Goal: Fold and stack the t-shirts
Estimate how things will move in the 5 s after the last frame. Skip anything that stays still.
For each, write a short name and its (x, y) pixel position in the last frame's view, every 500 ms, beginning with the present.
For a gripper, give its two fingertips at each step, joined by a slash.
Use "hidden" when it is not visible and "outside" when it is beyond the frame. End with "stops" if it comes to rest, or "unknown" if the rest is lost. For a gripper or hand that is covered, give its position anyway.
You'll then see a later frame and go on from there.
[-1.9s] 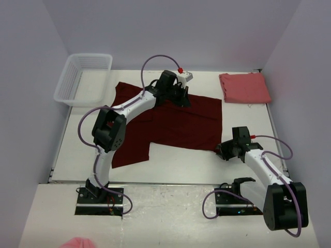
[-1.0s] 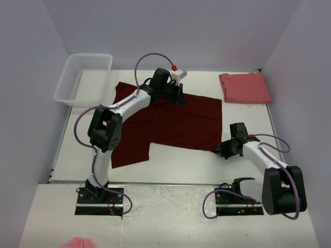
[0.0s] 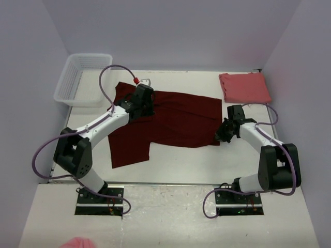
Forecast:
robot's left gripper: (150, 111)/(151, 111) (130, 136)/(131, 136) (115, 160)/(122, 156) (114, 164)/(118, 161) (111, 166)/(118, 163) (113, 165)/(118, 163) (116, 165)/(118, 164) (114, 160)/(119, 156) (113, 162)/(118, 156) (115, 163)/(121, 157) (115, 164)/(120, 160)
robot's right gripper: (214, 139)/(214, 139) (210, 138)/(210, 138) (203, 138)/(203, 138) (202, 137)/(202, 137) (202, 137)/(202, 137) (205, 134)/(205, 134) (207, 134)/(207, 134) (206, 134)/(206, 134) (204, 135)/(204, 135) stops

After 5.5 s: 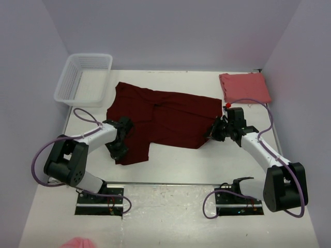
dark red t-shirt: (157, 121) (158, 120) (158, 119) (159, 116) (161, 110) (161, 109) stops
robot's left gripper: (118, 160)/(118, 160) (121, 150)/(121, 150) (120, 144)/(120, 144) (119, 133)/(119, 133) (118, 108)/(118, 108) (119, 97)/(119, 97) (121, 88)/(121, 88) (124, 84)/(124, 84) (122, 75)/(135, 70) (133, 81)/(133, 81) (136, 109)/(145, 106)
robot's right gripper: (204, 136)/(204, 136) (204, 136)/(204, 136) (208, 137)/(208, 137) (214, 128)/(214, 128) (218, 120)/(218, 120) (218, 113)/(218, 113) (219, 110)/(219, 110) (218, 109)/(218, 109) (212, 89)/(222, 93) (214, 95)/(214, 95) (207, 109)/(207, 109)

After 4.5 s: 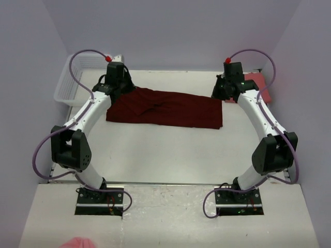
dark red t-shirt: (161, 107) (161, 107) (161, 107) (161, 107) (161, 107) (161, 107) (161, 107) (161, 107) (162, 108) (166, 113) (168, 122)
robot's left gripper: (134, 86)/(134, 86) (136, 109)/(145, 107) (135, 117)/(140, 116) (137, 115)/(138, 115) (139, 111)/(139, 111) (137, 79)/(153, 78) (136, 87)/(136, 87) (142, 94)/(142, 94) (135, 92)/(135, 92) (143, 90)/(143, 90) (160, 90)/(160, 90)
robot's right gripper: (212, 96)/(212, 96) (208, 108)/(208, 108) (207, 108)/(207, 108) (206, 108)/(206, 108) (205, 110)/(205, 110) (204, 111)/(204, 111) (202, 111)/(202, 111) (193, 116)/(193, 116) (194, 122)/(194, 122) (192, 134)/(192, 134) (171, 149)/(171, 149)

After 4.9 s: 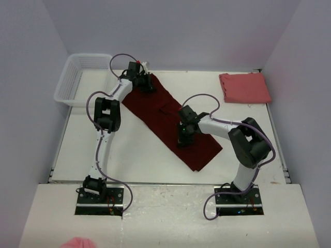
dark red t-shirt: (169, 120) (164, 130) (164, 130) (164, 130) (164, 128) (167, 121) (165, 119) stops
robot's left gripper: (156, 90)/(156, 90) (168, 91)/(168, 91) (167, 81)/(169, 81) (157, 77)/(157, 77) (159, 105)/(159, 105) (165, 99)/(165, 99) (167, 96)/(167, 96) (157, 84)/(159, 84) (149, 139)/(149, 139) (151, 149)/(151, 149) (150, 150)/(150, 150)
robot's right gripper: (178, 147)/(178, 147) (154, 151)/(154, 151) (158, 140)/(158, 140) (188, 146)/(188, 146) (188, 155)/(188, 155) (182, 161)/(182, 161) (175, 155)/(175, 155) (177, 147)/(178, 147) (184, 158)/(191, 157) (180, 164)/(187, 163) (177, 161)/(183, 160)

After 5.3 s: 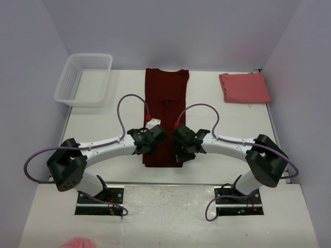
robot's left gripper: (149, 150)/(149, 150) (148, 151)/(148, 151) (145, 153)/(147, 153) (146, 158)/(150, 159) (146, 163)/(149, 164) (148, 163)/(148, 163) (148, 162)/(148, 162) (144, 166)/(144, 166) (141, 167)/(142, 167) (140, 167)/(140, 167) (141, 165)/(144, 165)
robot's right gripper: (177, 162)/(183, 161) (179, 161)/(180, 161) (180, 161)/(180, 161) (180, 161)/(180, 161) (180, 161)/(180, 161) (180, 161)/(180, 161) (180, 162)/(180, 162) (181, 162)/(181, 162) (185, 162)/(185, 162) (188, 164)/(188, 164) (188, 164)/(188, 164)

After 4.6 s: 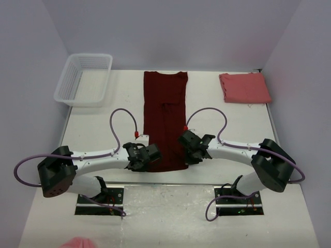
dark red t-shirt: (165, 121) (165, 121) (165, 121) (165, 122) (164, 123) (164, 124) (164, 121) (164, 116) (164, 112) (165, 108) (165, 106)
robot's left gripper: (139, 167)/(141, 167) (144, 164)/(147, 164) (145, 164)/(149, 164) (146, 163)/(146, 163) (140, 167)/(140, 167) (140, 168)/(140, 168) (140, 168)/(140, 168) (147, 157)/(147, 157) (142, 131)/(142, 131) (144, 114)/(144, 114) (147, 103)/(147, 103)
robot's right gripper: (188, 164)/(188, 164) (188, 164)/(188, 164) (188, 164)/(188, 164) (188, 164)/(188, 164) (187, 164)/(187, 164) (186, 167)/(186, 167) (188, 171)/(188, 171) (187, 159)/(187, 159) (190, 132)/(190, 132) (187, 114)/(187, 114) (187, 106)/(187, 106)

